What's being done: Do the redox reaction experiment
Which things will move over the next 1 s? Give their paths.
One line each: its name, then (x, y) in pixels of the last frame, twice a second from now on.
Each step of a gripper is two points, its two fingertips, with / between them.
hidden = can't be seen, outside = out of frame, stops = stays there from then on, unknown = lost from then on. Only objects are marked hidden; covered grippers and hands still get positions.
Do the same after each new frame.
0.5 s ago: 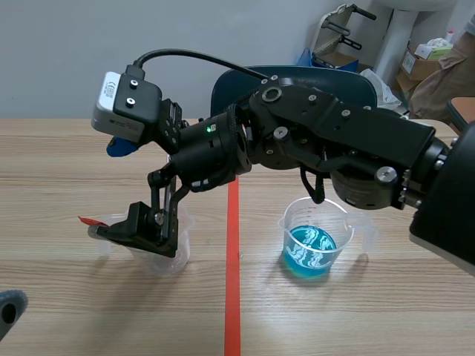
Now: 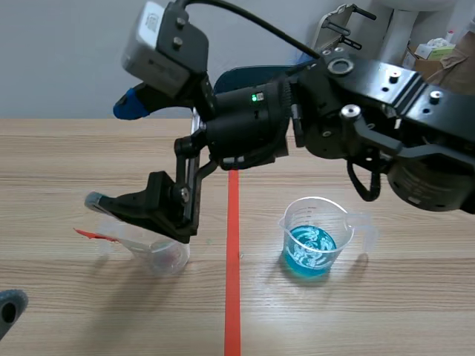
robot's left gripper: outside/(10, 289) outside outside
robot's right gripper: (93, 194)/(120, 114) (204, 170)/(245, 106) (300, 193)/(351, 132)

